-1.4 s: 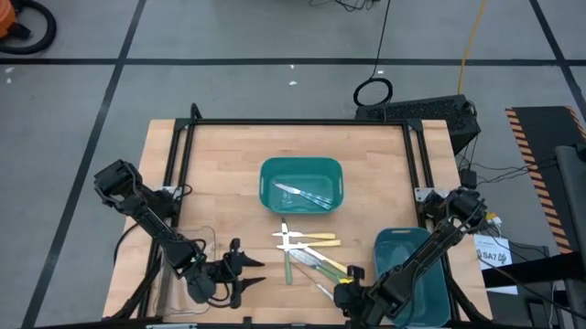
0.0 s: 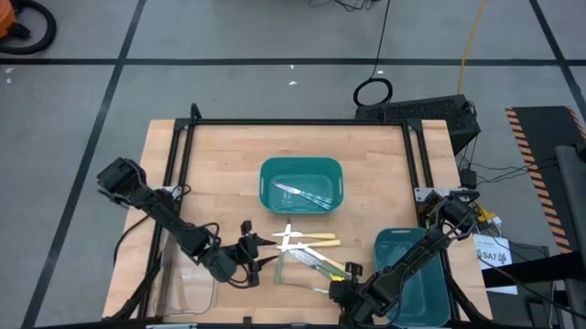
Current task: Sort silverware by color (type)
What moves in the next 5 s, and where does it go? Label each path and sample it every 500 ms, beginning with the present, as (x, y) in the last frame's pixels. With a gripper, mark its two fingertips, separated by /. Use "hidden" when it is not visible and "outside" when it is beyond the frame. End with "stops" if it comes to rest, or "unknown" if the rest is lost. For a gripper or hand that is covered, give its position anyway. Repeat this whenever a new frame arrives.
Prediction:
knife with patterned blue handle: (309, 288) (313, 274) (318, 260) (322, 246) (315, 222) (308, 198) (306, 186) (305, 181) (303, 184) stops
robot's left gripper: (277, 244)/(279, 256) (283, 238)/(284, 250) (285, 236)/(286, 249) (287, 236)/(288, 249) (288, 238)/(288, 251) (290, 234)/(290, 246) (290, 231)/(289, 244) (268, 218)/(267, 231) stops
robot's right gripper: (335, 293)/(335, 292) (331, 286)/(331, 285) (333, 279)/(333, 278) (338, 249)/(338, 247) (327, 231)/(327, 230) (324, 206)/(324, 205) (321, 183)/(322, 182) (318, 180)/(318, 179) (321, 191)/(321, 189) stops

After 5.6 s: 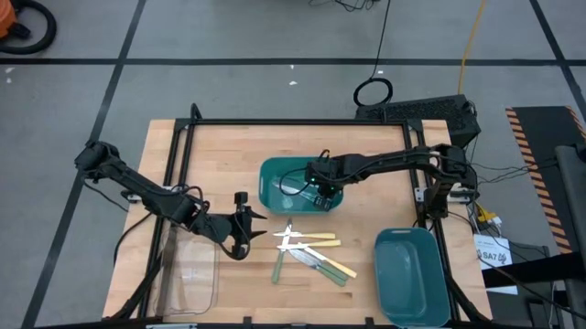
yellow-handled knife: (309, 245) (309, 245) (309, 245) (309, 245) (309, 245) (309, 245) (309, 244) (308, 241) (306, 256) (305, 271) (303, 279)
robot's left gripper: (268, 219)/(267, 231) (268, 219)/(268, 232) (270, 226)/(269, 238) (279, 237)/(279, 250) (283, 237)/(283, 250) (283, 235)/(283, 248) (283, 235)/(283, 248) (283, 235)/(283, 248) (283, 237)/(283, 250) (286, 241)/(285, 254) (288, 243)/(287, 257)
robot's right gripper: (320, 190)/(321, 189) (317, 193)/(319, 188) (319, 215)/(321, 209) (331, 249)/(332, 243) (335, 247)/(335, 239) (332, 247)/(332, 238) (334, 247)/(335, 238) (335, 249)/(336, 245) (329, 264)/(329, 259) (338, 278)/(337, 274) (326, 279)/(326, 274)

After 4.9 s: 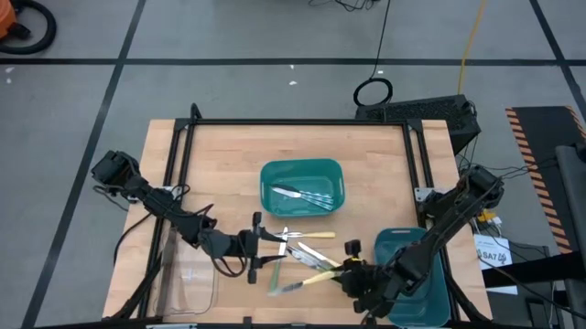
yellow-handled knife: (304, 282) (298, 267) (292, 252) (290, 246) (286, 242) (284, 240) (275, 231) (251, 230) (224, 233) (205, 244) (199, 258)
robot's left gripper: (287, 243)/(287, 257) (288, 243)/(287, 258) (289, 231)/(289, 246) (293, 238)/(292, 252) (293, 231)/(293, 246) (294, 234)/(294, 241) (285, 235)/(285, 241) (258, 240)/(258, 245) (219, 250)/(221, 254) (183, 270)/(187, 273) (182, 287)/(188, 290)
robot's right gripper: (331, 278)/(330, 273) (305, 279)/(304, 273) (296, 250)/(296, 245) (294, 243)/(294, 237) (291, 237)/(291, 231) (291, 236)/(291, 230) (288, 240)/(288, 227) (296, 239)/(296, 226) (296, 239)/(296, 226) (296, 239)/(296, 226) (298, 245)/(298, 232)

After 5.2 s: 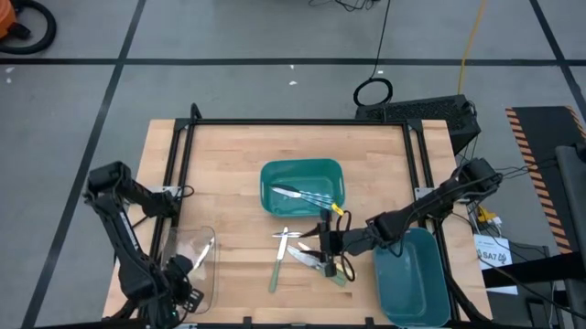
green-handled knife: (278, 260) (278, 260) (278, 260) (278, 260) (278, 260) (278, 260) (278, 260) (278, 260) (278, 260) (281, 266) (284, 272)
robot's left gripper: (181, 290)/(187, 293) (182, 290)/(187, 293) (182, 284)/(187, 288) (187, 283)/(192, 287) (190, 268)/(199, 279) (209, 253)/(216, 267) (237, 248)/(242, 264) (255, 250)/(260, 265) (263, 248)/(267, 263) stops
robot's right gripper: (299, 250)/(298, 237) (300, 258)/(299, 244) (300, 258)/(299, 244) (300, 258)/(299, 244) (302, 259)/(301, 246) (319, 254)/(319, 241) (324, 243)/(325, 231) (323, 241)/(324, 230) (325, 243)/(326, 232) (327, 243)/(327, 239) (327, 247)/(328, 243)

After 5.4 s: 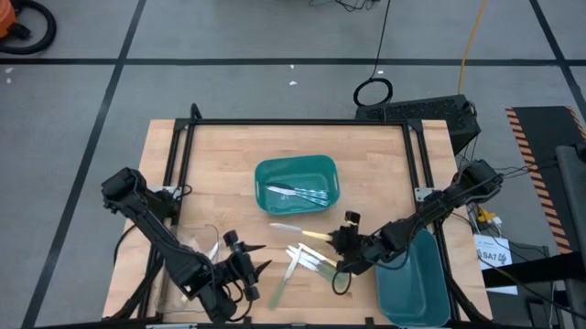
yellow-handled knife: (302, 231) (298, 240) (295, 258) (297, 283) (303, 301) (304, 298) (304, 297) (295, 286) (274, 263) (268, 253) (286, 263)
robot's left gripper: (267, 246)/(272, 260) (274, 262)/(278, 277) (291, 268)/(293, 284) (316, 278)/(317, 296) (319, 283)/(319, 301) (321, 287)/(320, 297) (321, 287)/(320, 296) (316, 278)/(317, 285) (281, 254)/(282, 261) (278, 259)/(278, 266) (294, 266)/(294, 272)
robot's right gripper: (325, 241)/(326, 237) (322, 243)/(323, 238) (319, 259)/(319, 254) (320, 289)/(319, 283) (316, 292)/(315, 286) (315, 288)/(314, 282) (316, 288)/(316, 281) (313, 277)/(315, 264) (312, 265)/(318, 248) (303, 279)/(302, 261) (291, 284)/(287, 266)

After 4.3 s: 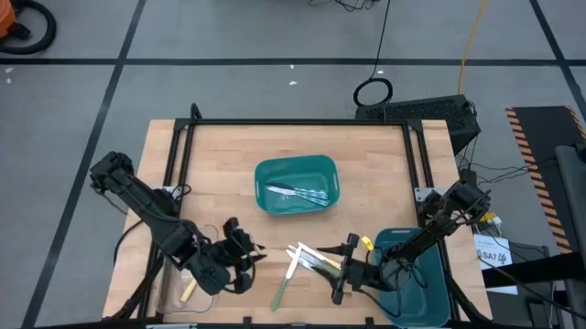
yellow-handled knife: (261, 249) (279, 259) (288, 264) (291, 264) (297, 268) (303, 272) (303, 272) (291, 264) (257, 247) (213, 254) (203, 269)
robot's left gripper: (267, 249)/(269, 255) (289, 268)/(289, 274) (298, 263)/(298, 270) (294, 252)/(296, 270) (289, 257)/(293, 279) (305, 259)/(308, 279) (310, 268)/(310, 276) (292, 263)/(293, 270) (256, 255)/(257, 260) (204, 274)/(206, 279) (179, 286)/(182, 290)
robot's right gripper: (311, 265)/(316, 249) (294, 280)/(291, 262) (288, 275)/(286, 262) (292, 270)/(292, 264) (298, 270)/(298, 263) (298, 274)/(298, 267) (298, 274)/(298, 267) (294, 267)/(296, 247) (300, 267)/(301, 248) stops

